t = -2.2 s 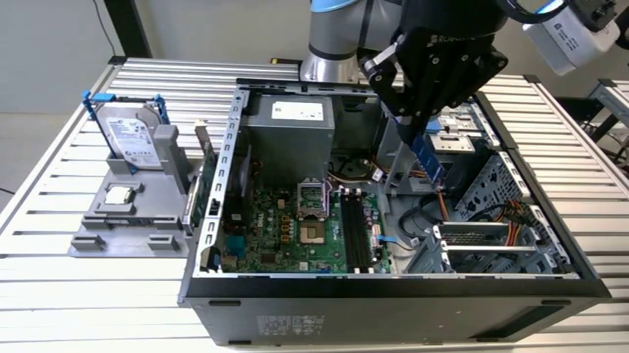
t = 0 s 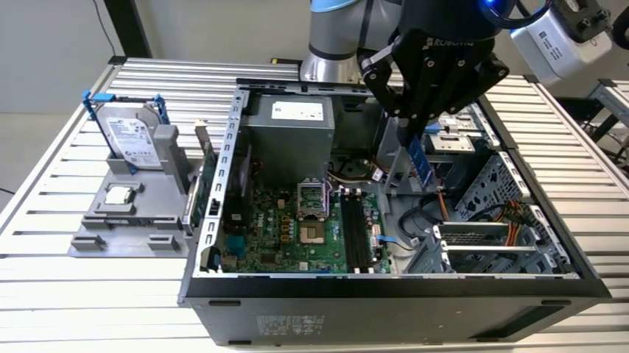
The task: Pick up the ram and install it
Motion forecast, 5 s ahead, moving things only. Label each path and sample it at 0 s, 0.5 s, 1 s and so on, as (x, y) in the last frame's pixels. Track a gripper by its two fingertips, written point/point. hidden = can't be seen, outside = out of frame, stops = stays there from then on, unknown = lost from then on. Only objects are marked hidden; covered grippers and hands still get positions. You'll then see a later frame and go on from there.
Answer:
blue RAM stick: (414, 147) (414, 149) (415, 151) (415, 151) (416, 152) (417, 153) (418, 154) (418, 156) (417, 158) stops
gripper: (407, 139)/(407, 139) (408, 141)/(408, 141) (410, 142)/(410, 142) (410, 142)/(410, 142) (410, 143)/(410, 143) (411, 143)/(411, 143) (412, 144)/(412, 144) (413, 145)/(413, 145) (414, 147)/(414, 147) (413, 150)/(413, 150) (411, 154)/(411, 154)

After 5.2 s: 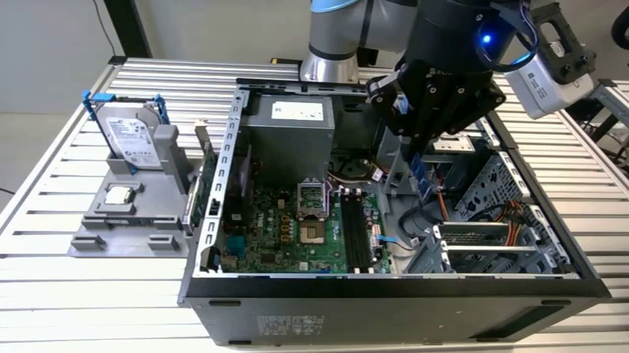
blue RAM stick: (415, 163) (412, 165) (410, 168) (408, 170) (405, 173) (405, 174) (404, 174) (402, 175) (400, 178) (397, 181) (395, 183)
gripper: (410, 155)/(410, 155) (409, 157)/(409, 157) (407, 160)/(407, 160) (404, 165)/(404, 165) (403, 167)/(403, 167) (402, 167)/(402, 167) (402, 167)/(402, 167) (400, 168)/(400, 168) (396, 167)/(396, 167) (394, 170)/(394, 170) (392, 174)/(392, 174)

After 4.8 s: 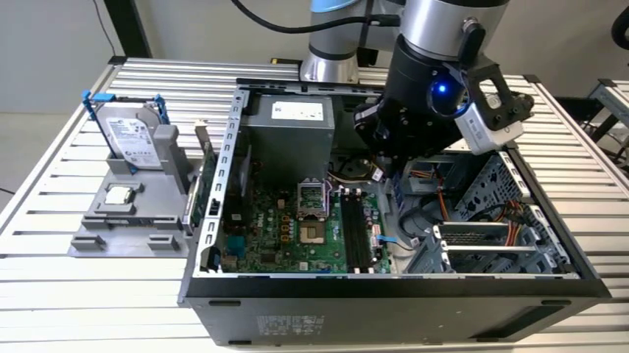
blue RAM stick: (395, 182) (394, 183) (394, 184) (394, 184) (391, 189) (389, 192) (388, 194) (387, 195) (386, 197) stops
gripper: (393, 173)/(393, 173) (392, 175)/(392, 175) (392, 175)/(392, 175) (391, 176)/(391, 176) (390, 180)/(390, 180) (388, 184)/(388, 184) (388, 185)/(388, 185) (387, 186)/(387, 186) (386, 190)/(386, 190) (384, 194)/(384, 194) (384, 196)/(384, 196)

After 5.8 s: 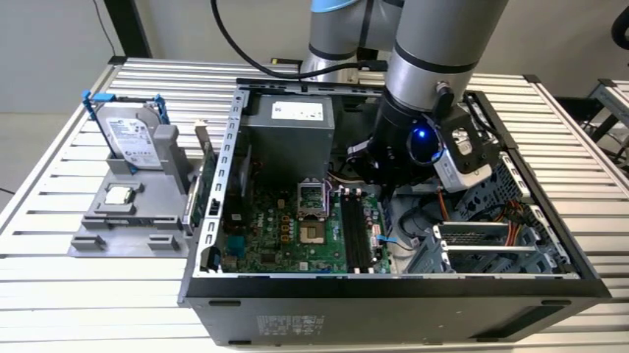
blue RAM stick: (382, 204) (382, 205) (380, 209) (378, 213) (375, 216) (374, 219) (372, 220) (371, 221) (371, 221) stops
gripper: (383, 197)/(383, 197) (383, 198)/(383, 198) (381, 202)/(381, 202) (380, 206)/(380, 206) (379, 210)/(379, 210) (377, 213)/(377, 213) (376, 215)/(376, 215) (375, 216)/(375, 216) (374, 218)/(374, 218) (374, 219)/(374, 219) (372, 222)/(372, 222)

